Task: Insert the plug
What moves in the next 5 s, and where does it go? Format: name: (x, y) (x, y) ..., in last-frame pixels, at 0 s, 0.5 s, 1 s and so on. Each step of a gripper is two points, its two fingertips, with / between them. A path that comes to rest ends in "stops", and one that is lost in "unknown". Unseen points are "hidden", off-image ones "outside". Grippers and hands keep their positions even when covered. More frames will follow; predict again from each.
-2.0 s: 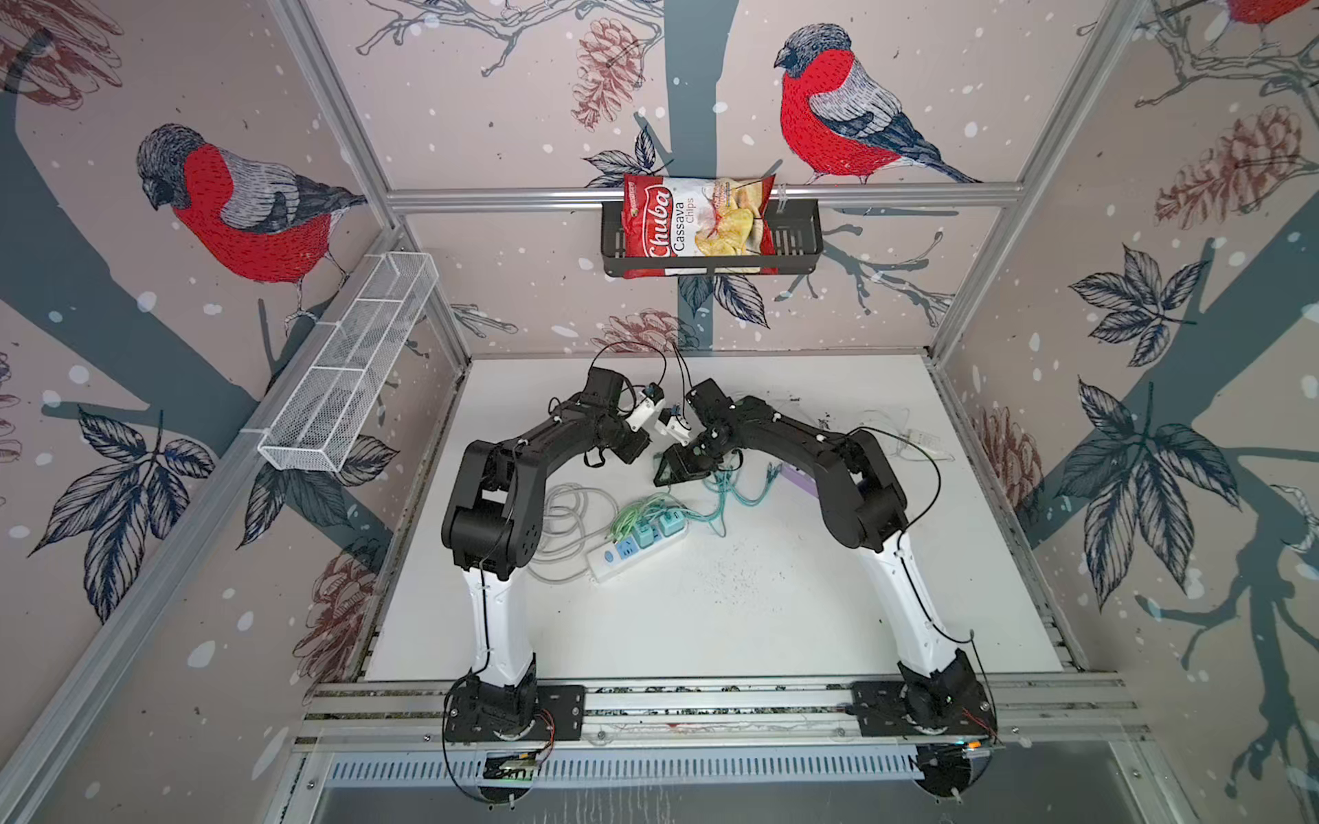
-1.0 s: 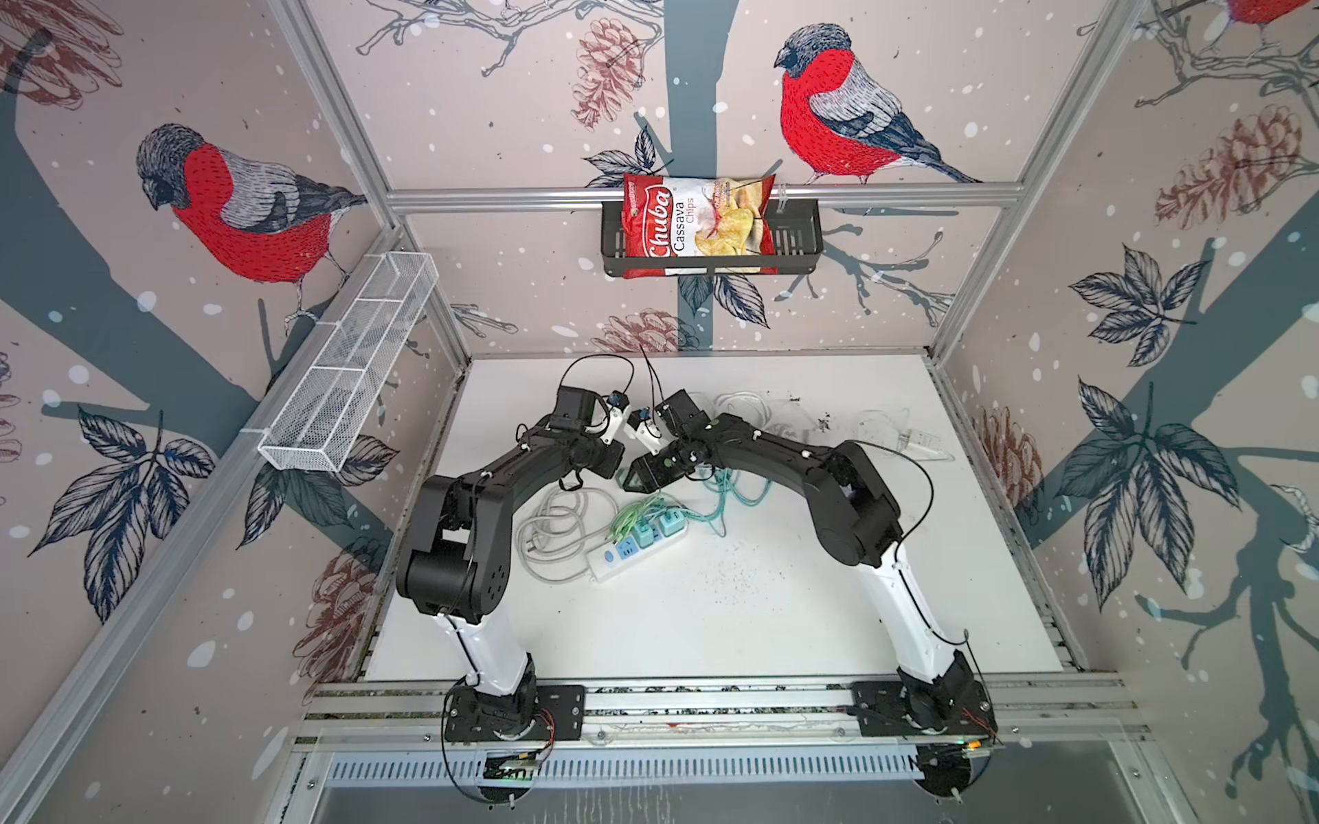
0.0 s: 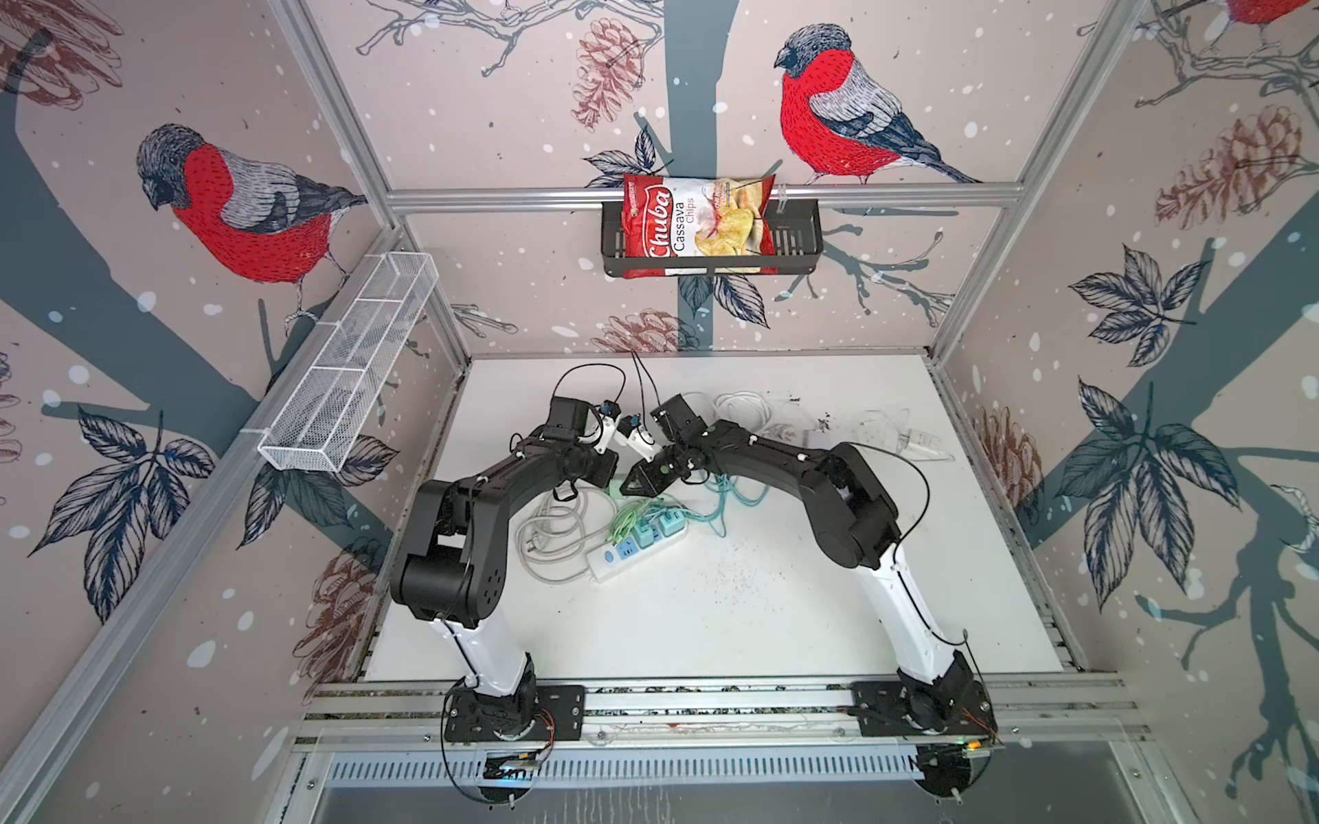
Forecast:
green plug: (616, 484) (627, 482) (651, 492) (674, 485) (681, 475) (681, 473) stops
robot's left gripper: (610, 463)/(615, 466) (613, 458)/(621, 462) (632, 460)/(643, 471) (654, 455)/(662, 475) (670, 458)/(674, 478) (670, 467)/(673, 487) (669, 467)/(672, 484) (668, 470)/(670, 483) (671, 464)/(674, 481) (674, 469)/(675, 481) (682, 461)/(684, 473)
robot's right gripper: (622, 491)/(627, 487) (632, 484)/(638, 480) (658, 498)/(663, 492) (682, 492)/(686, 485) (687, 480)/(692, 473) (684, 479)/(689, 471) (682, 479)/(687, 471) (682, 480)/(686, 473) (678, 478)/(683, 471) (682, 484)/(686, 477) (676, 479)/(686, 460)

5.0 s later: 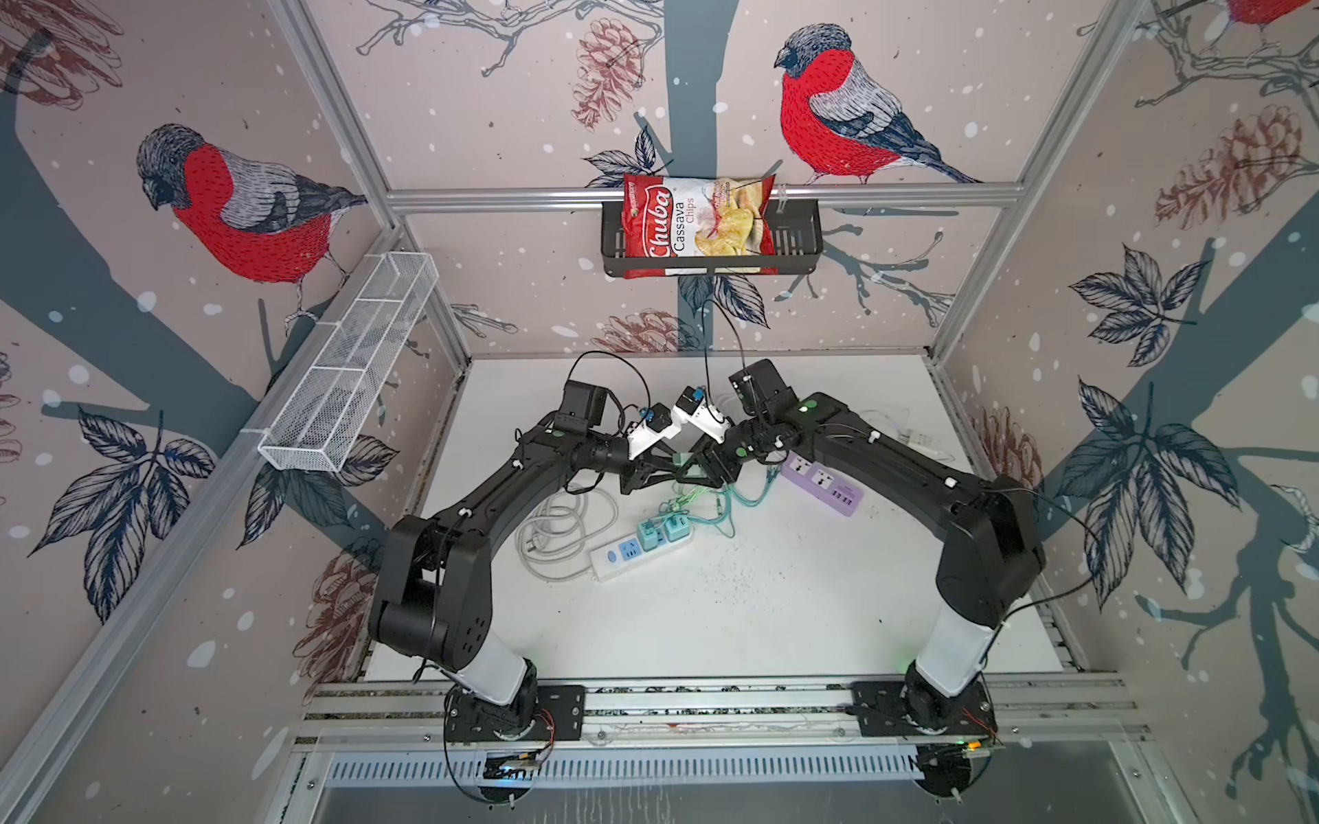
green plug: (680, 463) (684, 443) (670, 404) (664, 401) (660, 403) (659, 406) (664, 406) (669, 413) (662, 443) (655, 472) (669, 472)
robot's left gripper: (682, 461)/(684, 473) (676, 444)/(681, 455) (663, 408)/(673, 417) (656, 404)/(668, 412) (655, 407)/(667, 414) (655, 408)/(667, 415) (656, 407)/(667, 414) (631, 407)/(659, 422) (574, 496)/(597, 493) (572, 545)/(587, 539) (587, 560)/(601, 554)
robot's right gripper: (676, 479)/(686, 460) (730, 422)/(747, 410) (711, 418)/(725, 417) (678, 408)/(693, 412) (662, 398)/(675, 402) (654, 399)/(664, 403) (654, 400)/(661, 402) (674, 392)/(684, 392) (653, 439)/(666, 433) (627, 482)/(642, 471) (641, 470)/(663, 459)

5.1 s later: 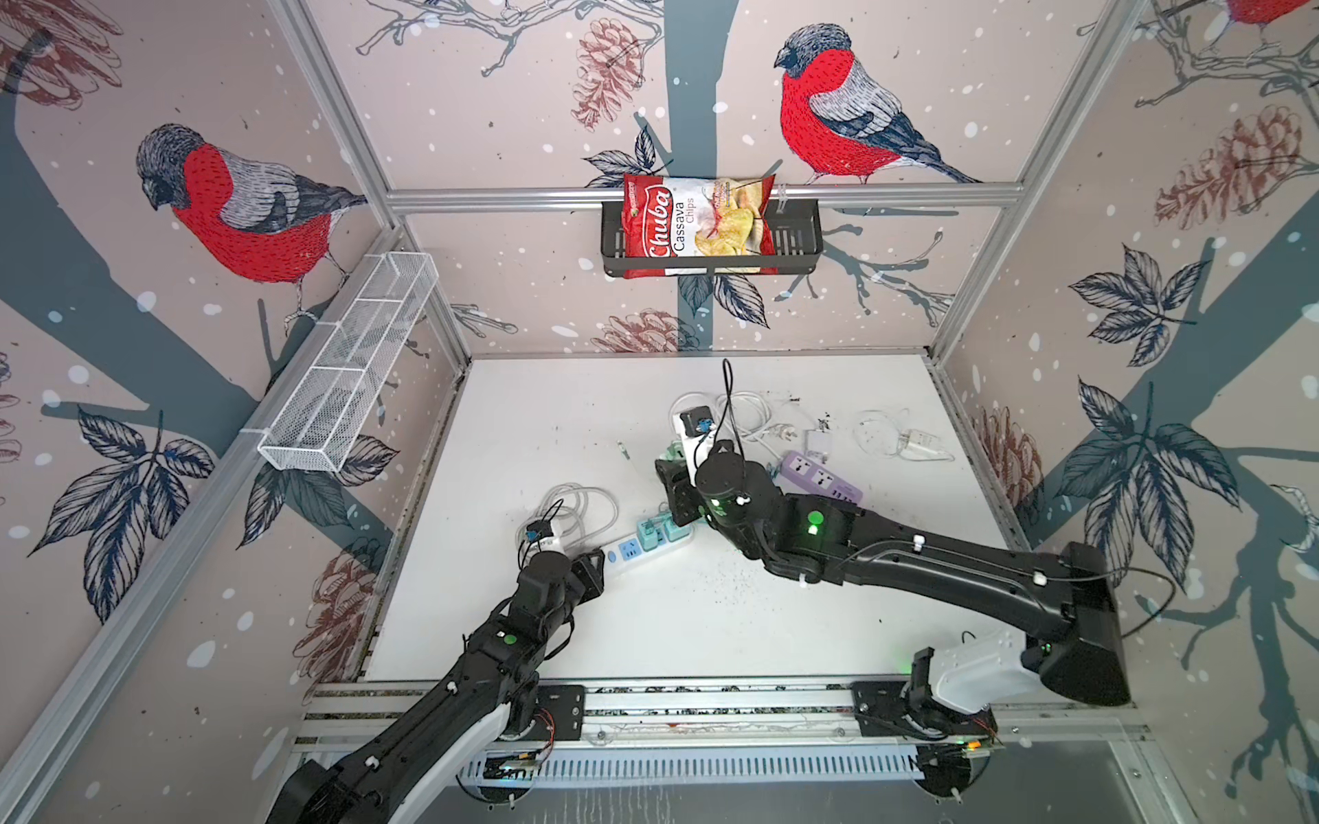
green plug: (672, 472) (710, 506) (761, 529) (763, 544) (756, 533) (756, 525) (770, 526) (778, 530) stops
white and blue power strip: (643, 544) (662, 540) (697, 540) (707, 536) (715, 531) (727, 526) (734, 523) stops
robot's left gripper: (589, 560)/(601, 555) (609, 553)/(619, 549) (645, 554)/(654, 552) (656, 548)/(665, 546) (668, 544)/(675, 542) (699, 546)/(704, 545) (729, 553)/(733, 553) (734, 552)/(745, 556) (767, 568)/(782, 580) (762, 545)/(785, 566) (763, 532)/(787, 553)
robot's right gripper: (657, 464)/(680, 454) (698, 497)/(720, 491) (753, 519)/(774, 519) (758, 539)/(778, 542) (741, 525)/(760, 527) (744, 514)/(763, 516) (764, 515)/(783, 518) (775, 523)/(794, 527) stops

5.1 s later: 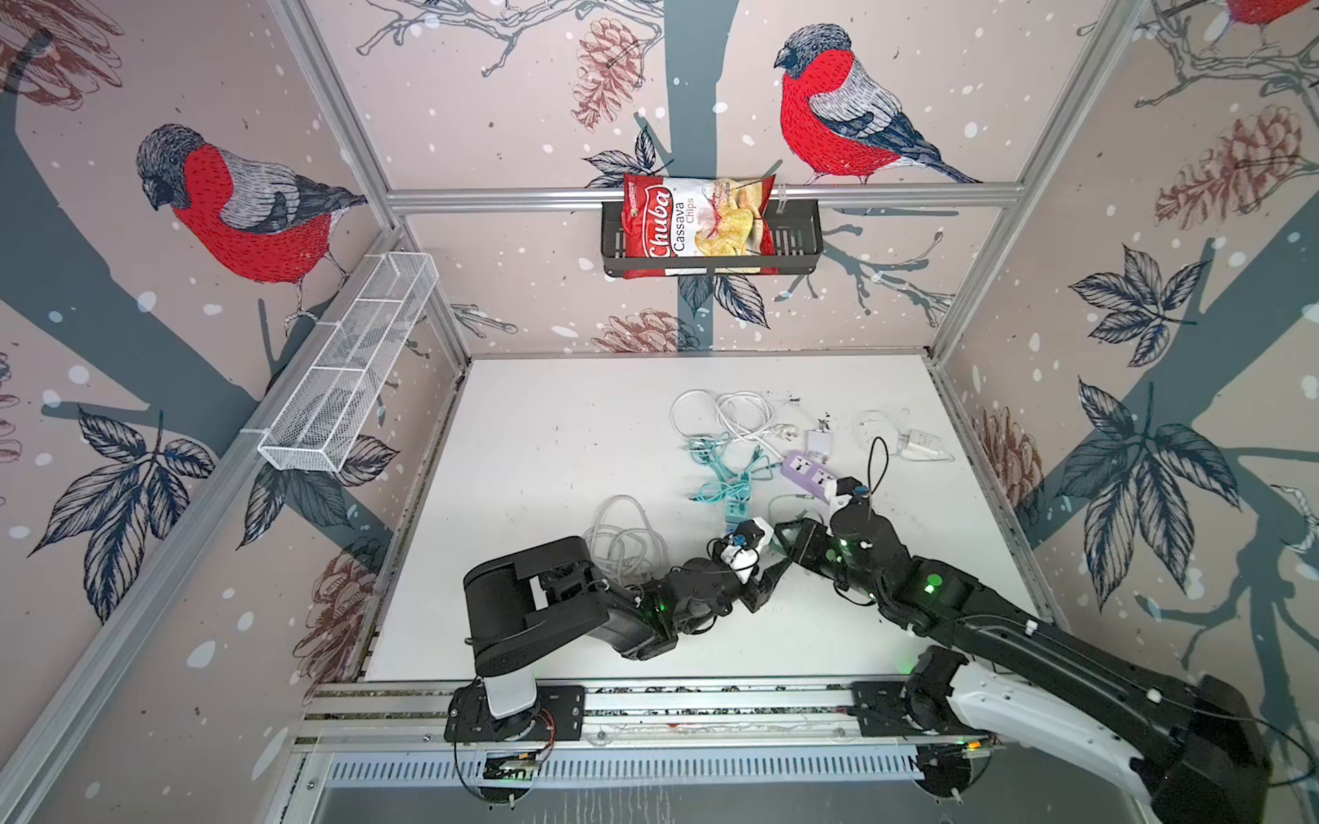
green plug: (783, 538) (786, 538) (788, 537) (790, 536) (789, 534) (779, 524) (765, 520) (767, 527) (763, 527) (746, 517) (730, 517)
robot's left gripper: (769, 533)/(792, 556) (780, 529)/(798, 549) (791, 534)/(799, 543) (794, 533)/(804, 545) (794, 531)/(804, 543) (781, 515)/(786, 529) (766, 515)/(767, 529) (766, 524)/(764, 537) (765, 525)/(763, 538) (747, 514)/(746, 527) (733, 513)/(732, 526)
robot's right gripper: (777, 527)/(793, 535) (777, 528)/(792, 536) (782, 529)/(797, 536) (784, 529)/(801, 537) (778, 523)/(804, 535) (791, 519)/(809, 519) (771, 544)/(781, 539) (768, 543)/(778, 537) (764, 539)/(774, 531) (743, 531)/(752, 521) (721, 537)/(728, 523)

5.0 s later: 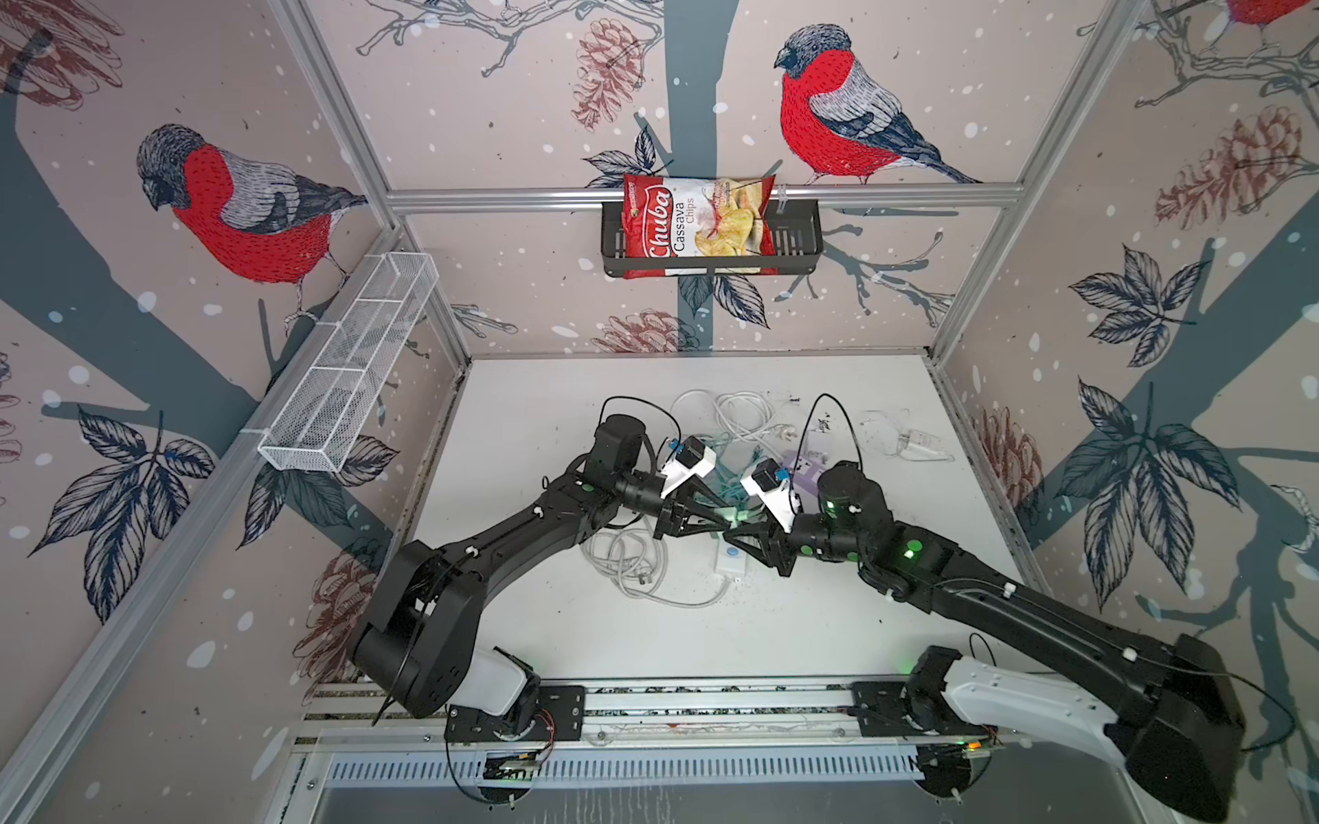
green plug: (730, 517) (728, 513) (729, 497) (740, 496) (761, 531) (744, 530) (733, 528) (732, 525) stops
robot's left gripper: (733, 513)/(732, 526) (732, 515)/(730, 528) (724, 484)/(728, 503) (685, 469)/(696, 487) (671, 495)/(686, 506) (656, 506)/(671, 515) stops
robot's right gripper: (721, 537)/(728, 523) (719, 538)/(725, 525) (726, 512)/(733, 503) (737, 492)/(746, 486) (756, 538)/(769, 538) (733, 534)/(747, 536) stops

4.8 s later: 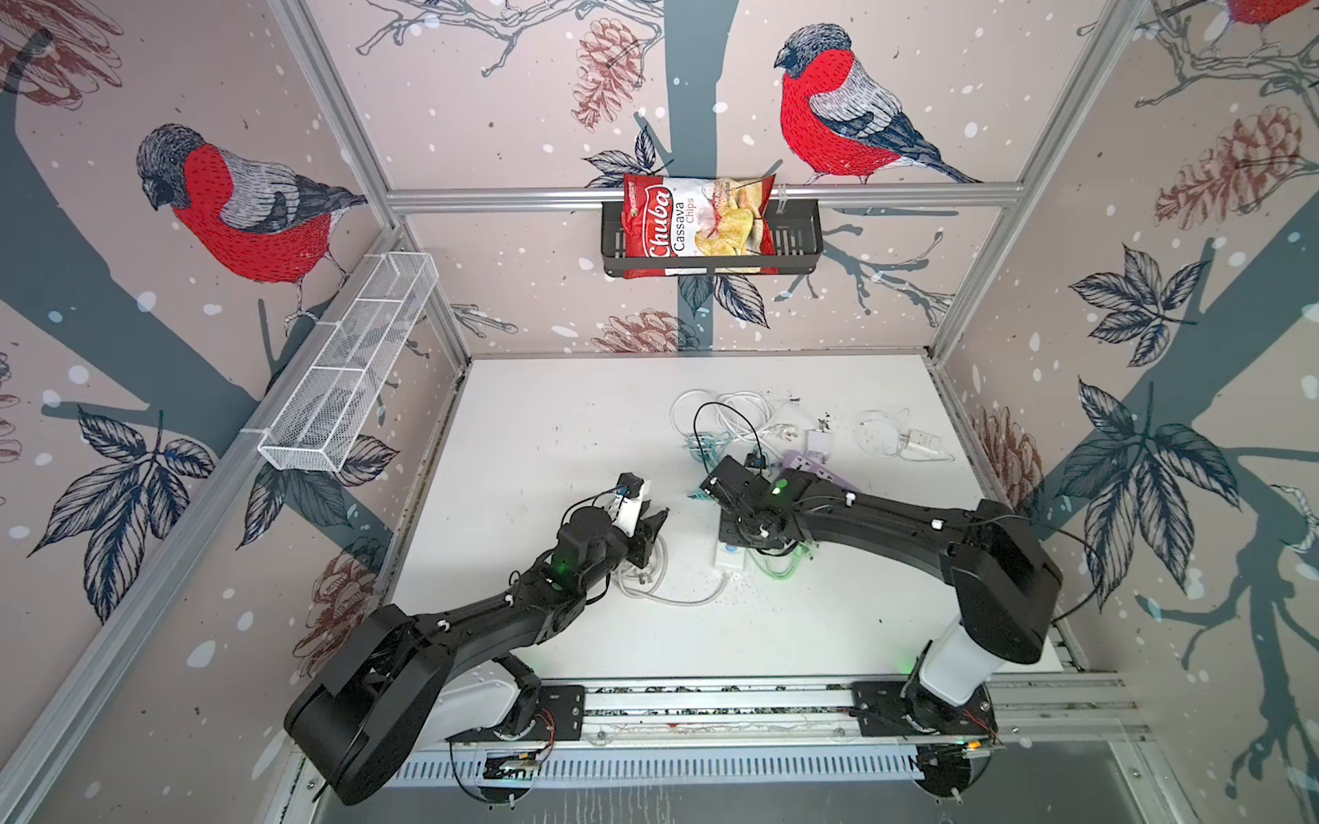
green plug: (730, 523) (721, 513) (690, 492) (628, 451) stops
white and blue power strip: (732, 525) (723, 513) (692, 489) (627, 446) stops
robot's left gripper: (651, 505)/(666, 514) (648, 499)/(664, 508) (588, 480)/(611, 482) (572, 487)/(596, 486) (566, 492)/(591, 491) (564, 501)/(590, 499) (557, 486)/(588, 482) (592, 469)/(619, 469) (605, 457)/(627, 454) (621, 456)/(637, 453) (619, 457)/(634, 453)
robot's right gripper: (733, 530)/(748, 532) (731, 532)/(745, 533) (693, 502)/(706, 502) (625, 461)/(638, 460) (613, 451)/(626, 451) (617, 470)/(642, 468) (615, 482)/(647, 479) (701, 482)/(733, 483) (760, 487)/(791, 494) stops

